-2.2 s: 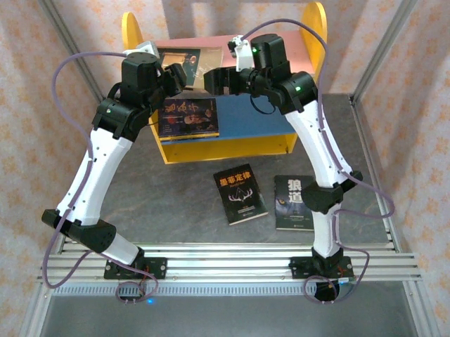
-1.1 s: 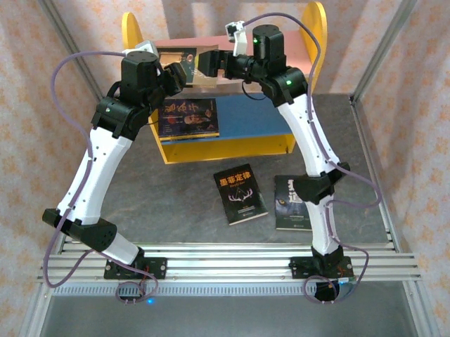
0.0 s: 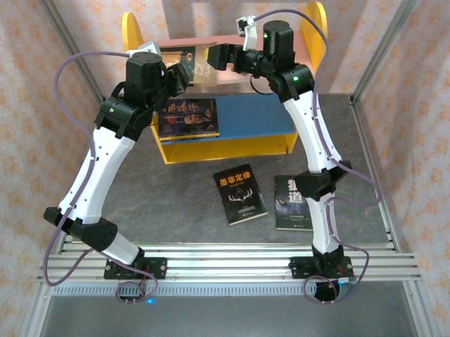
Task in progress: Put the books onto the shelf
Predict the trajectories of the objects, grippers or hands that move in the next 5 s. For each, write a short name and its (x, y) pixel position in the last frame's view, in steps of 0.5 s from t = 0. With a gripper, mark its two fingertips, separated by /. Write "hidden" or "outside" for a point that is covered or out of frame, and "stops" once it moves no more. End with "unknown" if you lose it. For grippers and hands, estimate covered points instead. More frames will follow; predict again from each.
robot's right gripper: (205, 55)/(222, 55) (207, 74)/(225, 71) (201, 81)/(218, 77) (198, 81)/(215, 78) (197, 79)/(215, 77) (197, 77)/(215, 77) (198, 88)/(216, 85) (200, 84)/(220, 79) (200, 88)/(221, 79) stops

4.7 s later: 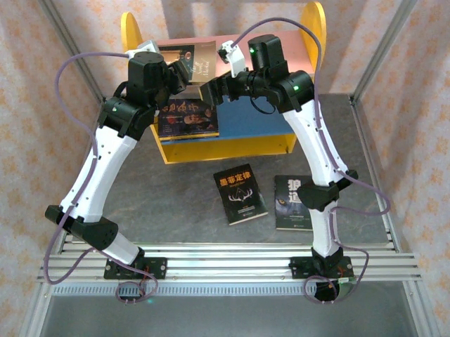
robot's right gripper: (201, 91)/(220, 80) (202, 92)/(220, 81) (203, 93)/(221, 80) (207, 99)/(225, 86) (205, 86)/(225, 72) (199, 86)/(219, 71) (198, 86)/(217, 70) (196, 85)/(215, 70) (195, 81)/(215, 67) stops

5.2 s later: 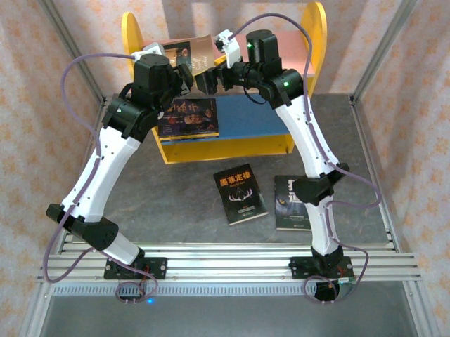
black book with antlers: (240, 194) (240, 194) (240, 194) (240, 194) (240, 194) (240, 194) (240, 194) (240, 194) (239, 194) (235, 194) (230, 194)
robot's left gripper: (170, 77)/(184, 71) (171, 78)/(184, 72) (171, 78)/(184, 72) (171, 81)/(184, 75) (162, 64)/(177, 57) (151, 96)/(167, 91) (164, 179)/(177, 175) (200, 204)/(211, 201) (213, 204)/(225, 201) stops
robot's right gripper: (194, 79)/(213, 65) (194, 79)/(213, 65) (194, 79)/(213, 65) (194, 79)/(213, 65) (194, 79)/(213, 65) (210, 78)/(232, 66) (251, 152)/(273, 147) (255, 185)/(273, 186) (250, 190)/(263, 191) (248, 193)/(254, 194) (246, 193)/(250, 194)

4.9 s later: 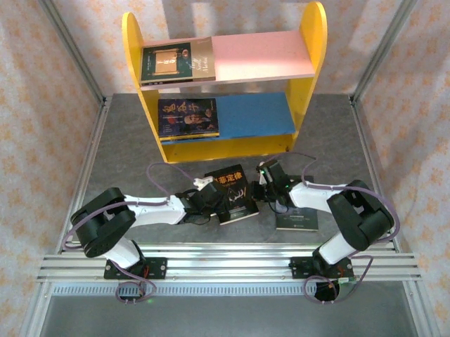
black book with antlers: (231, 194) (224, 194) (223, 192) (221, 190) (219, 189) (217, 187) (217, 187) (217, 187) (217, 157) (218, 107) (219, 56)
robot's left gripper: (216, 205)/(227, 202) (210, 205)/(221, 203) (210, 201)/(219, 199) (210, 199)/(220, 196) (218, 193)/(226, 191) (207, 191)/(214, 189) (206, 190)/(210, 189) (205, 190)/(207, 190) (208, 170)/(211, 170) (194, 112)/(197, 112) (207, 73)/(210, 72)
robot's right gripper: (246, 194)/(250, 194) (238, 192)/(242, 192) (235, 191)/(241, 192) (234, 191)/(240, 192) (229, 193)/(234, 194) (224, 197)/(230, 197) (221, 198)/(230, 198) (220, 198)/(230, 199) (235, 176)/(247, 176) (250, 134)/(265, 135) (240, 96)/(250, 106)

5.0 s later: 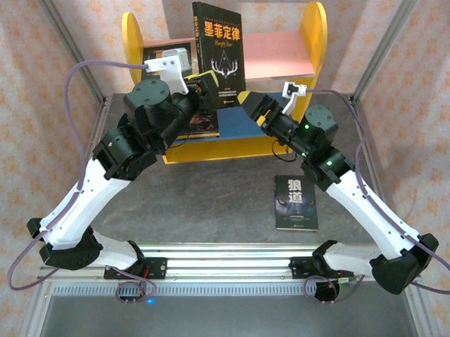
black book with antlers: (219, 56) (226, 46) (222, 49) (214, 49) (212, 36) (197, 42) (191, 51) (192, 56) (189, 58) (184, 61) (184, 62)
robot's left gripper: (207, 73)/(210, 73) (212, 60)/(215, 59) (217, 71)/(220, 71) (205, 71)/(208, 70) (166, 69)/(176, 63) (135, 55)/(153, 49) (167, 54)/(185, 51) (163, 53)/(179, 51) (165, 61)/(178, 59) (160, 67)/(173, 64) (158, 68)/(171, 65)
robot's right gripper: (241, 96)/(250, 106) (237, 77)/(238, 91) (239, 80)/(236, 91) (238, 76)/(238, 78) (235, 51)/(236, 53) (220, 48)/(223, 50) (212, 57)/(215, 58) (212, 56)/(217, 59) (212, 55)/(220, 60) (208, 45)/(219, 54) (213, 36)/(225, 47)

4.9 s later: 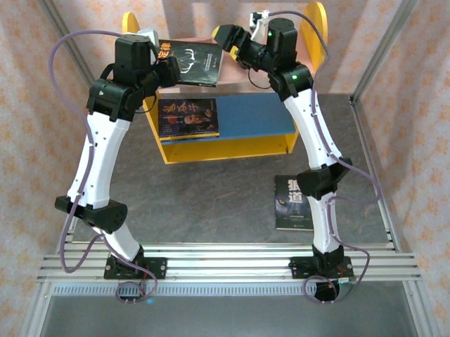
robot's right gripper: (213, 35)/(225, 47) (216, 46)/(230, 54) (206, 65)/(221, 68) (203, 60)/(218, 64) (202, 53)/(216, 58) (203, 47)/(214, 54) (207, 59)/(221, 62) (201, 70)/(215, 70) stops

